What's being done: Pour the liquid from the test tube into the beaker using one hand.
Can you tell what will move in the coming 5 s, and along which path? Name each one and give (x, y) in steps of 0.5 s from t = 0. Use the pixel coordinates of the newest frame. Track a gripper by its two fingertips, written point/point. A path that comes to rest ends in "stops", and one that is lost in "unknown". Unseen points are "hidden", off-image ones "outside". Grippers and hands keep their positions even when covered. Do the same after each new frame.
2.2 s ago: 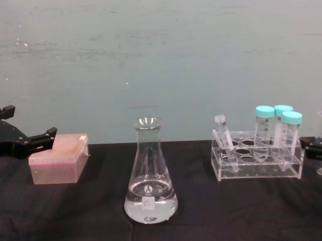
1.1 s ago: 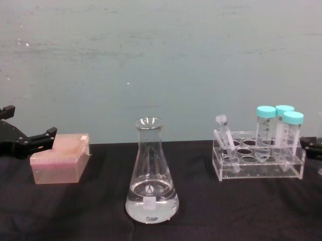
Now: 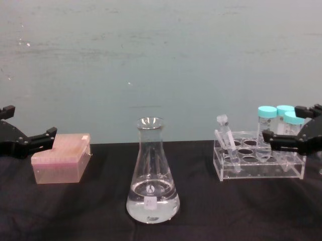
right gripper: (264, 136)/(296, 111) (249, 126)/(278, 103) (239, 126)/(266, 105) (229, 127)/(254, 106) (222, 129)/(245, 109) (217, 133)/(239, 112) (213, 136)/(234, 116) (212, 138)/(233, 118) (213, 137)/(232, 119) (216, 134)/(229, 122) (219, 131)/(227, 124)

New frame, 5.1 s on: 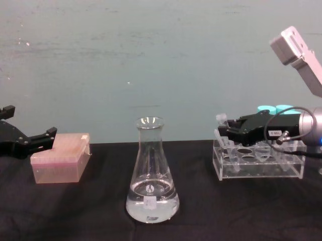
small clear test tube: (228, 142) (226, 128) (223, 110) (217, 96) (205, 90) (193, 86) (184, 83) (177, 85) (172, 90) (171, 90) (169, 94)
right gripper: (220, 131)/(226, 125) (218, 116)/(225, 110) (215, 99)/(222, 93) (209, 86)/(216, 79) (196, 82)/(203, 73) (182, 81)/(188, 70) (173, 82)/(178, 69) (168, 89)/(172, 75) (163, 95)/(165, 80) (164, 97)/(165, 81) (162, 102)/(162, 86)

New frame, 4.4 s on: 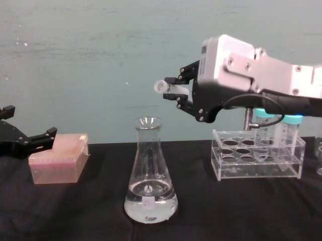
small clear test tube: (171, 89) (169, 93) (168, 97) (169, 99) (167, 99) (167, 98) (169, 96) (170, 94) (170, 92) (170, 91) (182, 82)
right gripper: (165, 96)/(166, 80) (163, 101)/(163, 85) (161, 105)/(161, 89) (162, 107)/(161, 91) (160, 108)/(159, 92) (160, 107)/(158, 91) (162, 105)/(160, 90) (163, 104)/(160, 88) (164, 101)/(160, 86) (164, 100)/(161, 85) (174, 87)/(176, 73)

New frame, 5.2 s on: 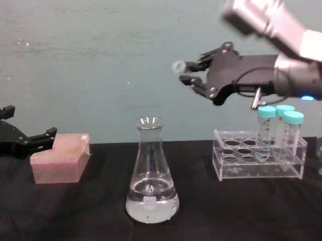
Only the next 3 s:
small clear test tube: (190, 77) (225, 84) (226, 99) (227, 113) (228, 123) (229, 132) (230, 141)
right gripper: (181, 79)/(186, 66) (214, 75)/(221, 66) (216, 88)/(223, 80) (218, 101)/(225, 95) (218, 108)/(224, 101) (216, 113)/(224, 106) (215, 119)/(223, 111)

